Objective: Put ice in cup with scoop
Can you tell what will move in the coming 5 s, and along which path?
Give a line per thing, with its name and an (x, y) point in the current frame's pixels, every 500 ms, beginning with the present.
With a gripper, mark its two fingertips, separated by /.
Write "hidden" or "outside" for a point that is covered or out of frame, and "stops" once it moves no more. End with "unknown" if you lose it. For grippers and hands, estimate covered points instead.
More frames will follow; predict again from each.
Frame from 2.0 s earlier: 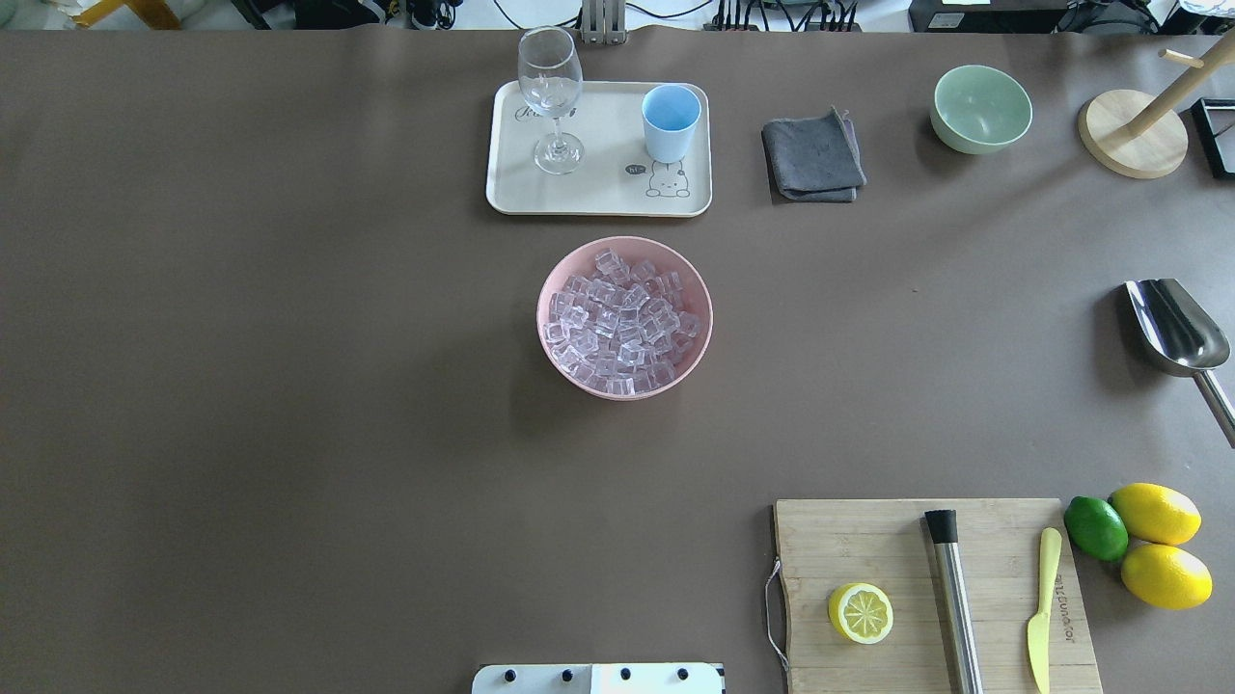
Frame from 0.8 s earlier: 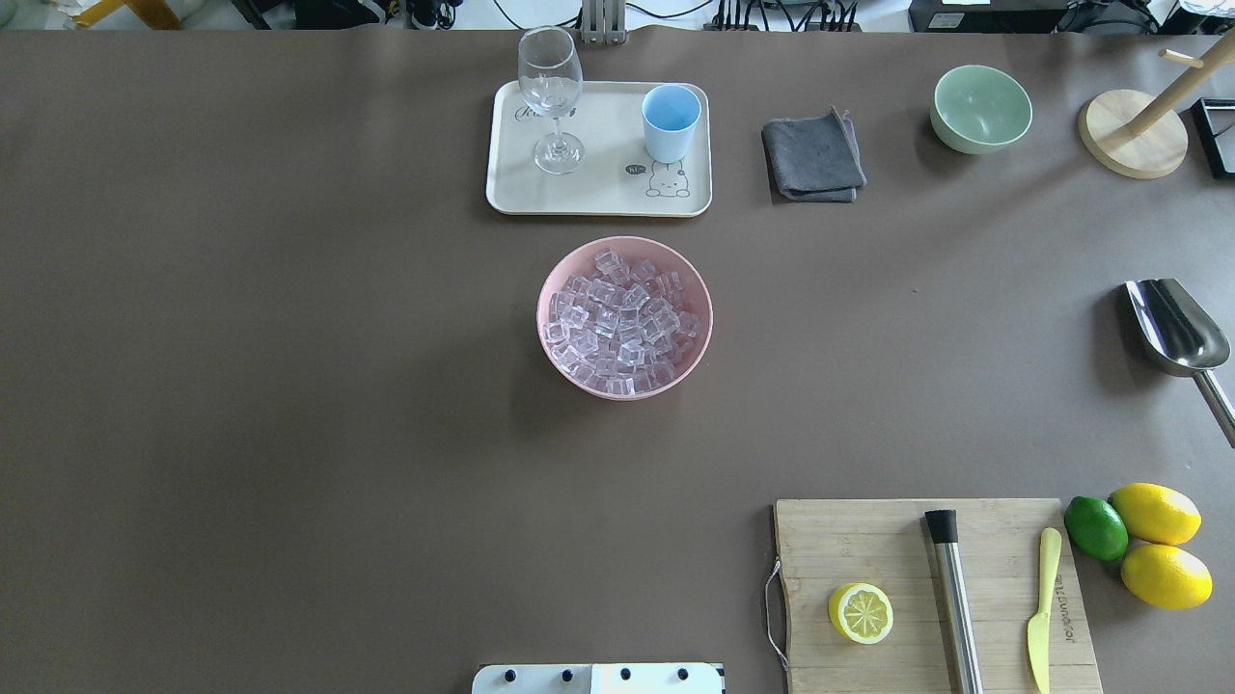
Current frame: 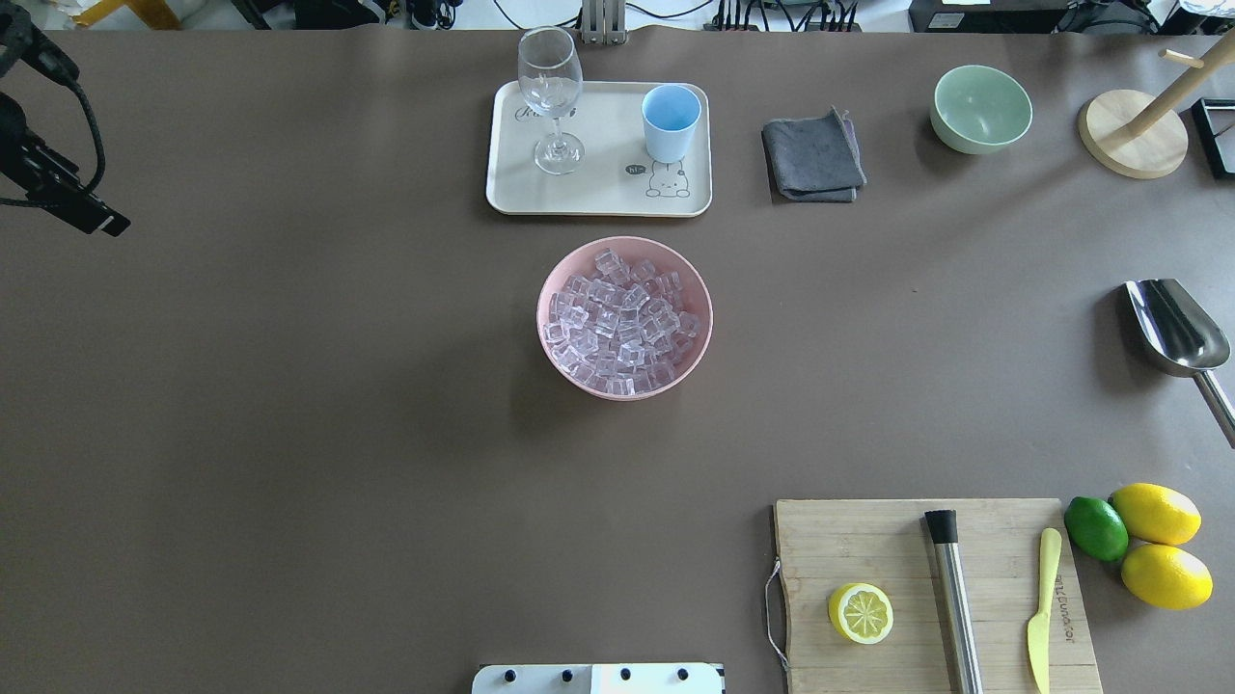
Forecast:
metal scoop: (1183, 345) (1183, 345) (1183, 345) (1183, 345) (1183, 345) (1183, 345) (1183, 345) (1183, 345) (1180, 347) (1171, 339) (1173, 279)
left gripper: (127, 226)/(100, 200) (220, 320)/(206, 249) (312, 392)/(307, 314) (374, 412)/(377, 333) (403, 417)/(412, 338) (441, 400)/(448, 322) (516, 368)/(521, 292) (531, 376)/(537, 299) (537, 380)/(540, 303) (547, 379)/(545, 305) (556, 378)/(550, 308)
right gripper: outside outside outside outside outside outside (1183, 406)/(1211, 410) (1182, 415)/(1208, 417) (1190, 420)/(1207, 422) (1195, 416)/(1210, 418) (1204, 376)/(1218, 380)

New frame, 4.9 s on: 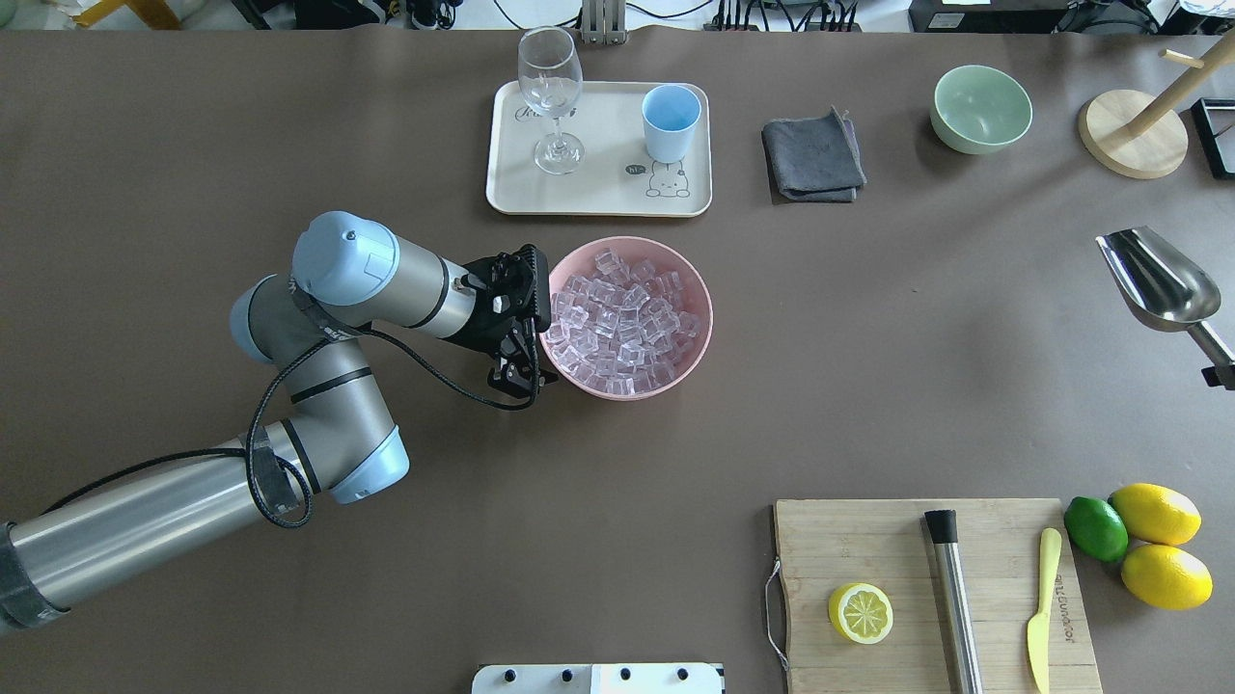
metal scoop: (1171, 295) (1180, 193) (1101, 195) (1015, 209) (929, 232) (843, 256) (783, 274) (759, 285) (722, 297) (698, 306) (684, 313)
right gripper: (1204, 376)/(1218, 380) outside outside (1107, 252)/(1115, 235) (1014, 264)/(1019, 245) (921, 275)/(923, 254) (857, 283)/(857, 262) (836, 287)/(833, 265) (783, 299)/(778, 277) (746, 316)/(739, 295) (730, 327)/(723, 306)

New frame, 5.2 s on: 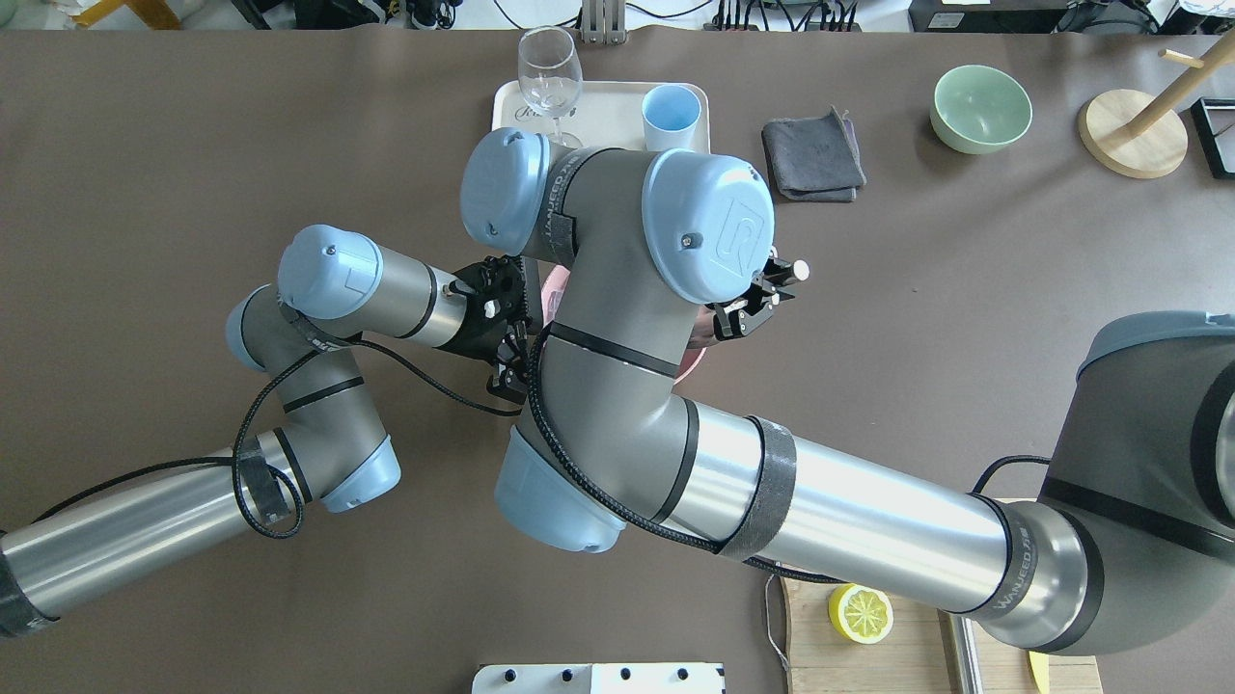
metal scoop: (679, 316) (677, 323) (676, 331) (679, 333) (681, 330) (681, 315) (678, 310) (674, 306) (673, 301) (678, 296) (694, 286)
clear ice cube: hidden hidden (617, 382) (620, 390) (631, 484) stops
clear ice cube: hidden hidden (598, 368) (599, 377) (616, 418) stops
clear ice cube: hidden hidden (569, 291) (569, 291) (573, 295) (575, 289) (574, 282) (572, 275) (561, 262) (526, 233) (515, 224)
cluster of clear ice cubes: hidden hidden (598, 324) (598, 324) (602, 322) (609, 311) (610, 305) (610, 299) (612, 294) (618, 289) (634, 277)
right gripper: (726, 330)/(718, 308) (736, 335)/(732, 314) (747, 341)/(747, 319) (761, 345)/(763, 324) (768, 341)/(770, 320) (768, 330)/(770, 309) (767, 328)/(769, 308) (765, 327)/(769, 308) (766, 325)/(769, 308) (770, 324)/(774, 307) (783, 320)/(788, 303)

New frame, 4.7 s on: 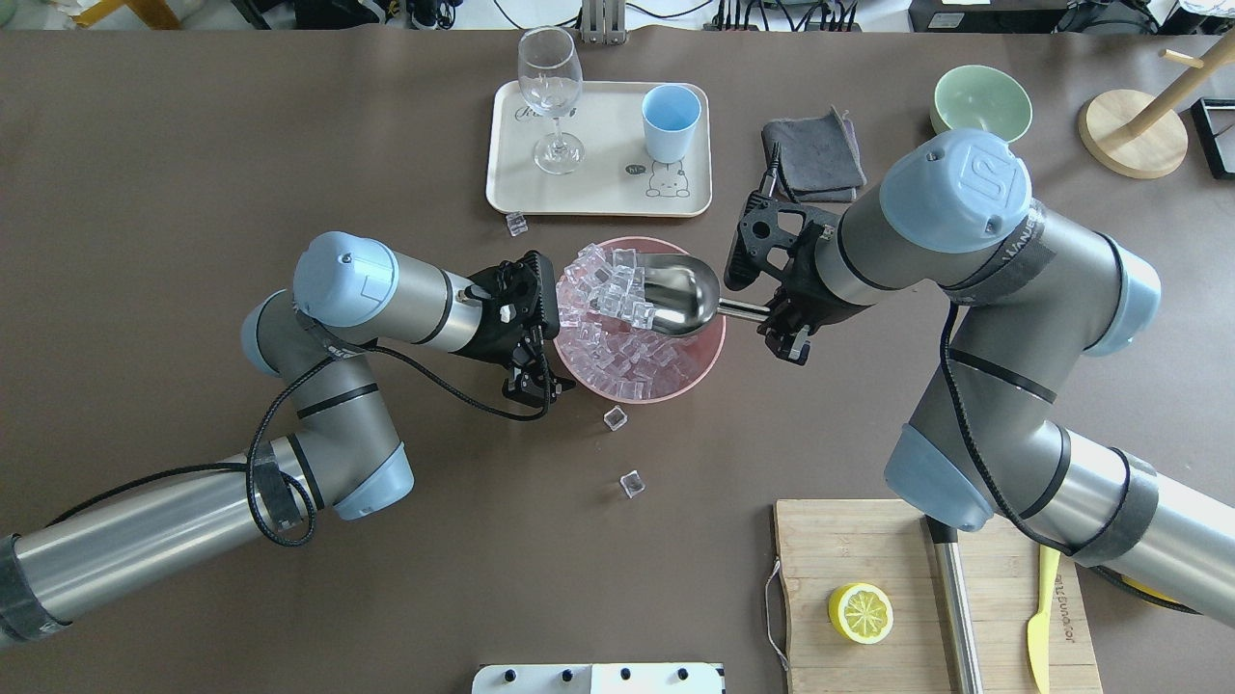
metal scoop: (679, 295) (701, 282) (719, 244) (735, 193) (744, 130) (744, 105) (740, 116) (740, 106) stops
cluster of clear ice cubes: (619, 287) (641, 273) (669, 232) (693, 177) (707, 110) (713, 92) (707, 106) (705, 100) (702, 99) (691, 108) (670, 110)
left gripper: (573, 384)/(556, 316) (573, 385)/(556, 316) (570, 389)/(554, 318) (561, 391)/(549, 319) (536, 387)/(530, 313) (494, 372)/(485, 295) (481, 352)/(466, 278) (401, 290)/(380, 254) (68, 154)/(62, 164) outside outside
right gripper: (772, 324)/(776, 307) (788, 318)/(794, 301) (802, 291)/(810, 275) (812, 249)/(822, 234) (813, 186)/(823, 170) (802, 145)/(813, 128) (798, 143)/(807, 128) (797, 127)/(804, 110) (799, 110)/(805, 92) (804, 102)/(808, 85) (806, 95)/(810, 78)

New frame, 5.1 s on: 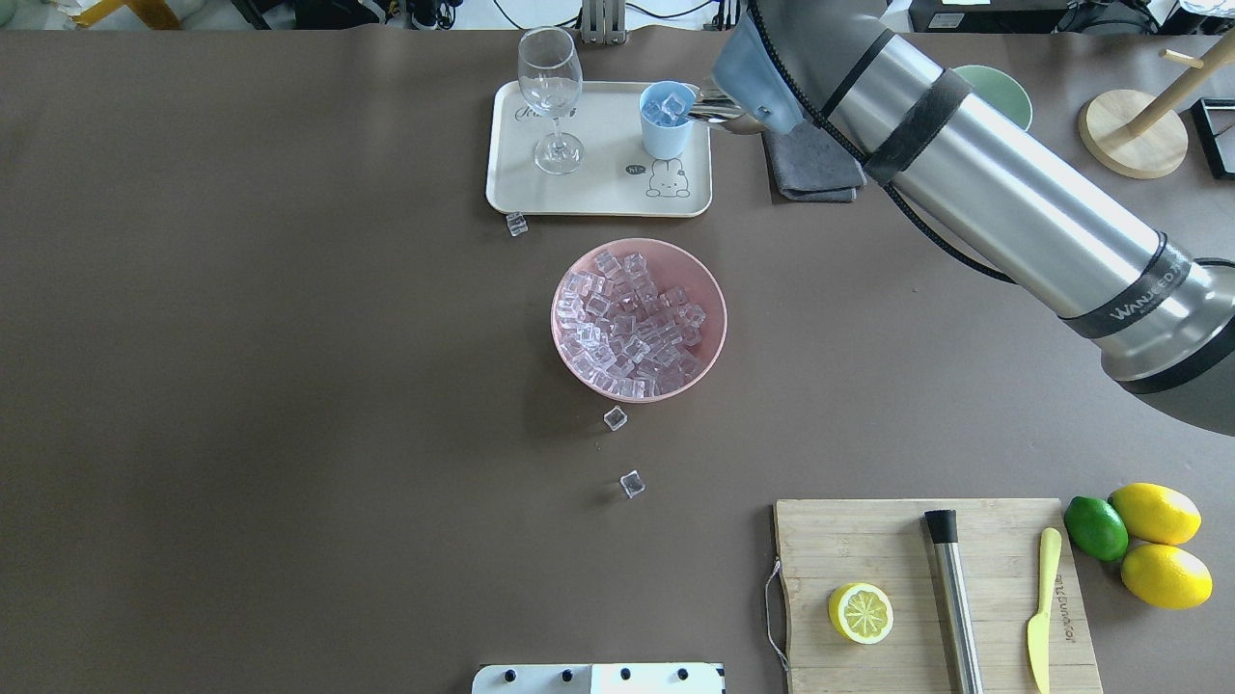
metal scoop: (737, 100) (802, 106) (868, 112) (1017, 169) (1180, 250) (1232, 305) (1233, 326) (1233, 338) stops
right gripper: (807, 94)/(810, 77) (873, 114)/(877, 96) (939, 133)/(944, 116) (1084, 214)/(1091, 197) (1225, 301)/(1233, 285) outside outside outside outside outside outside

